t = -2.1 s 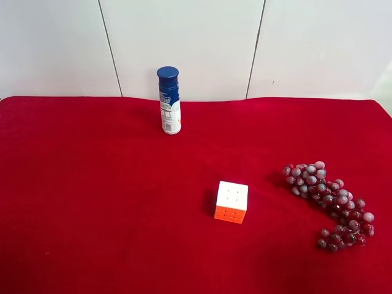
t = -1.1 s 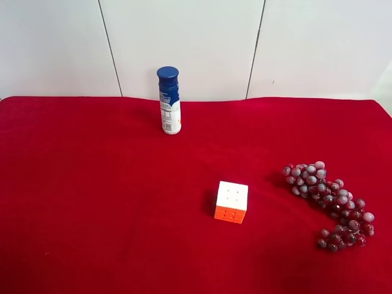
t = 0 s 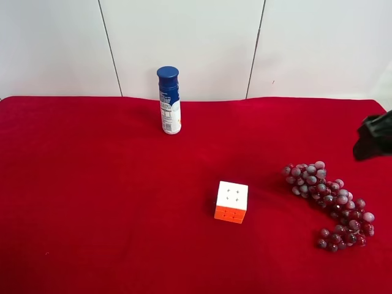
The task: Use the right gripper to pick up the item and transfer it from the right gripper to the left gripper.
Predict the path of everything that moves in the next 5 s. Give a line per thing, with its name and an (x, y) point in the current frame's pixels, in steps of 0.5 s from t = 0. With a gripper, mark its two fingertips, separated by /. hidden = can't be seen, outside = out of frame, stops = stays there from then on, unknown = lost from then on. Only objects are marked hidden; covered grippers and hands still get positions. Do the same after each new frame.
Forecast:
bunch of red grapes: (334, 205) (334, 205) (334, 205) (334, 205) (334, 205) (334, 202) (332, 189) (331, 175) (288, 135) (237, 92) (196, 70)
right gripper: (355, 158)/(361, 141) (330, 180)/(338, 163) (317, 194)/(327, 176) (313, 204)/(327, 184) (313, 212)/(328, 191) (312, 215)/(328, 194) (315, 197)/(327, 181) (318, 179)/(325, 168) (277, 140)/(284, 129) (229, 101)/(235, 90) (193, 86)/(202, 77)

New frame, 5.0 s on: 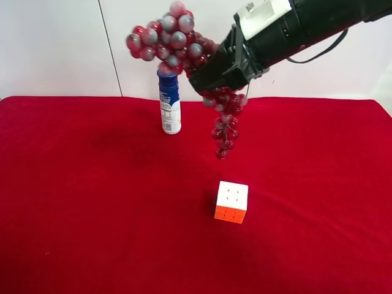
bunch of red grapes: (196, 70) (172, 60) (171, 59) (166, 86) (161, 84) (154, 82) (146, 80) (138, 79) (120, 84) (112, 85) (110, 85)
left gripper: outside outside outside outside outside (56, 71)/(47, 70) (77, 65)/(67, 65) (98, 59)/(86, 59) (104, 58)/(91, 58) (104, 56)/(91, 56) (99, 59)/(91, 58)
right gripper: (193, 86)/(202, 77) (172, 76)/(181, 67) (171, 75)/(180, 67) (167, 102)/(175, 93) (161, 101)/(170, 92) (154, 99)/(163, 90) (145, 99)/(155, 90) (136, 99)/(146, 90) (113, 107)/(124, 98) (103, 109)/(114, 99) (101, 111)/(112, 101)

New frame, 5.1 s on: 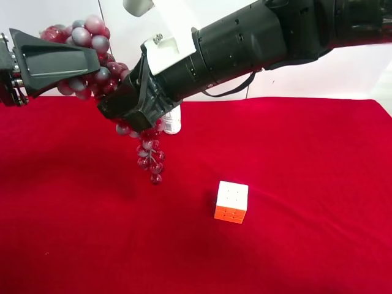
bunch of red grapes: (110, 85) (110, 84) (109, 84) (109, 83) (109, 83) (107, 84) (105, 84) (103, 85) (101, 85) (89, 79) (95, 97)
left gripper: (99, 60)/(91, 59) (98, 60)/(91, 59) (97, 60)/(92, 58) (96, 60)/(92, 58) (96, 60)/(92, 58) (96, 62)/(92, 60) (97, 64)/(92, 62) (97, 66)/(92, 64) (97, 66)/(92, 64) (86, 62)/(83, 58) (94, 82)/(91, 76)
right gripper: (101, 112)/(111, 102) (101, 112)/(112, 102) (102, 112)/(112, 102) (102, 112)/(112, 102) (102, 112)/(112, 102) (98, 116)/(114, 100) (93, 121)/(117, 98) (88, 126)/(121, 96) (112, 101)/(140, 80) (222, 110)/(248, 85) outside

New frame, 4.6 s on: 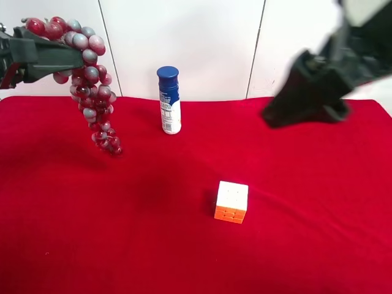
bunch of red grapes: (84, 75) (100, 106) (100, 121) (98, 132) (96, 141) (95, 146) (92, 152) (91, 159) (97, 163) (101, 163) (102, 163)
left gripper: (83, 59)/(80, 55) (98, 91)/(96, 85) (99, 105)/(97, 98) (99, 117)/(98, 109) (99, 128)/(98, 120) (99, 133)/(98, 125) (100, 140)/(99, 131) (103, 145)/(102, 136) (114, 143)/(105, 129) (116, 141)/(106, 127) (113, 149)/(104, 134)

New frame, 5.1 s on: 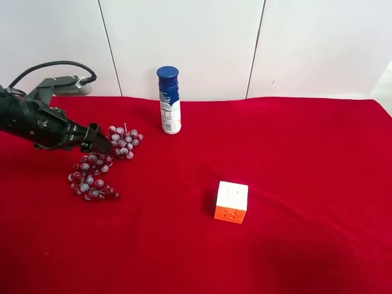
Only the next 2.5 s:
left gripper: (112, 150)/(103, 136) (52, 149)/(41, 136) (20, 149)/(9, 135) outside outside outside

